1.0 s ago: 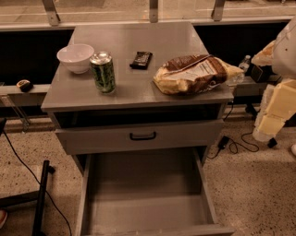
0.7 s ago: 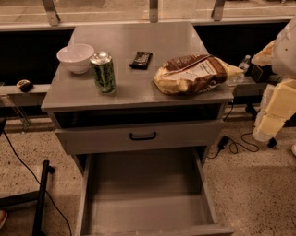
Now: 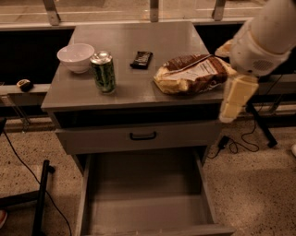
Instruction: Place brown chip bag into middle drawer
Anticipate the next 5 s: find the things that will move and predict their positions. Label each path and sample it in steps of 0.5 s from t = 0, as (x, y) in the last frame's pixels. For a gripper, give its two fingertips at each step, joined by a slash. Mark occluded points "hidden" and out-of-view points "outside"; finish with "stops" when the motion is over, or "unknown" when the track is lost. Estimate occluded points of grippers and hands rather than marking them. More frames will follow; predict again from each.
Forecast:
brown chip bag: (195, 75) (195, 75) (196, 76) (198, 78) (203, 81) (230, 104) (236, 146) (202, 147) (171, 182) (159, 196) (160, 201)
robot gripper with yellow fingers: (216, 53)/(225, 120) (180, 57)/(187, 104) (166, 66)/(170, 98) (167, 76)/(168, 97) (173, 84)/(171, 92) (207, 92)/(206, 98) (227, 103)/(230, 110) (195, 130)/(195, 137) (167, 165)/(166, 173) (156, 179)/(156, 187) (155, 182)/(155, 194)

